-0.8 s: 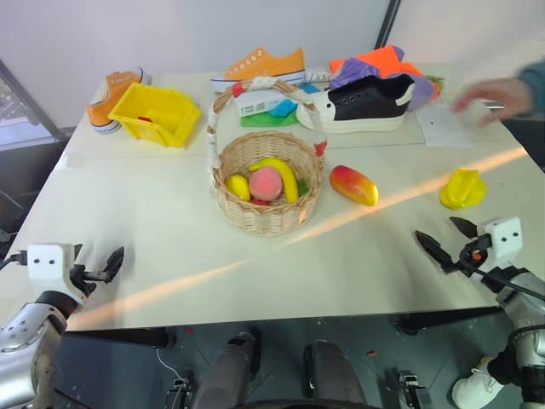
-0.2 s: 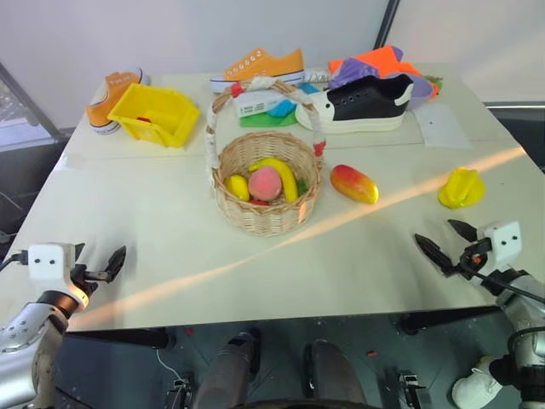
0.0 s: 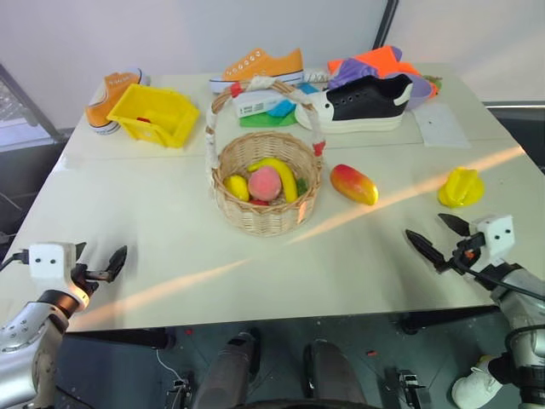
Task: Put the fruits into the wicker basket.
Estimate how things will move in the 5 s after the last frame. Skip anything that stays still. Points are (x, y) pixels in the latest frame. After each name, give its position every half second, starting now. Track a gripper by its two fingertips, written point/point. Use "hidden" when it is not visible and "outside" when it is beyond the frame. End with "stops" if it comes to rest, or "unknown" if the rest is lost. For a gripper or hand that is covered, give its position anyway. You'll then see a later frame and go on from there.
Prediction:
red and yellow mango: (354, 185) (354, 185) (354, 185) (329, 178) (288, 166) (275, 176) (272, 187) (271, 187) (270, 187) (268, 187) (266, 187)
yellow starfruit: (462, 188) (462, 188) (462, 188) (462, 188) (462, 188) (469, 190) (468, 190) (465, 189) (409, 174) (309, 159) (278, 159)
left gripper: (127, 245)/(87, 242) (192, 221)/(158, 199) (249, 244)/(222, 212) (261, 248)/(236, 213) (244, 239)/(218, 206) (244, 235)/(217, 203) (266, 237)/(240, 202) (280, 238)/(256, 202) (263, 234)/(238, 201) (243, 229)/(217, 199) (245, 226)/(219, 195)
right gripper: (404, 229)/(437, 214) (375, 201)/(405, 179) (350, 199)/(376, 177) (318, 193)/(341, 170) (280, 184)/(301, 160) (299, 190)/(320, 156) (402, 189)/(426, 167) (451, 186)/(471, 173) (397, 177)/(417, 156) (296, 171)/(318, 144) (275, 161)/(300, 131)

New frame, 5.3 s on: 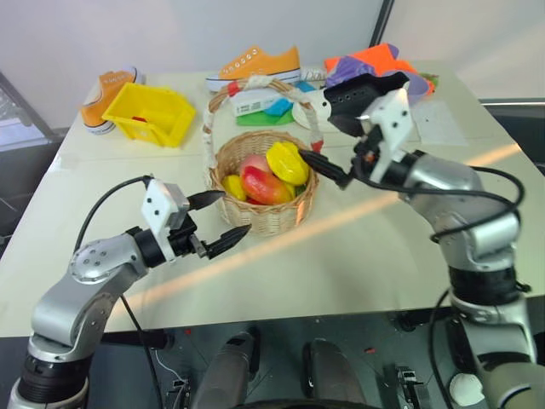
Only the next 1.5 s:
red and yellow mango: (265, 187) (321, 172) (390, 155) (431, 144)
yellow starfruit: (288, 163) (349, 160) (424, 153) (468, 149)
wicker basket: (264, 170) (326, 158) (402, 143) (447, 134)
left gripper: (252, 224)/(226, 193) (259, 225)/(233, 192) (264, 225)/(239, 193) (256, 227)/(231, 196)
right gripper: (298, 151)/(327, 119) (358, 137)/(380, 122) (437, 135)/(457, 129) (480, 151)/(516, 135)

